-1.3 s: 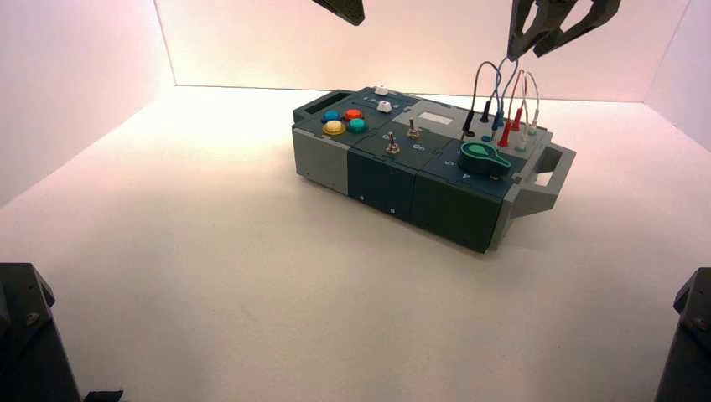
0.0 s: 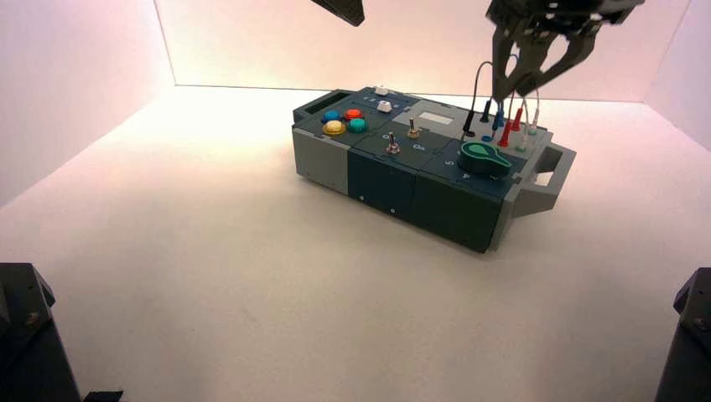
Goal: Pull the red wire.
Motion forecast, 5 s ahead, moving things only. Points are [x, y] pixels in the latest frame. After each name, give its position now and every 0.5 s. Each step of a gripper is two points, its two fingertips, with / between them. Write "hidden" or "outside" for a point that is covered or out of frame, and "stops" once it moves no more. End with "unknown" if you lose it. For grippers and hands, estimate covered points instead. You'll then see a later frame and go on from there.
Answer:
robot's right gripper: [489, 106]/[543, 94] [494, 127]/[547, 116] [491, 129]/[543, 118] [490, 132]/[536, 122] [491, 140]/[530, 131] [508, 141]/[517, 139] [513, 133]/[518, 132] [519, 116]/[524, 115] [518, 134]/[522, 132] [501, 139]/[537, 128] [503, 120]/[541, 110]

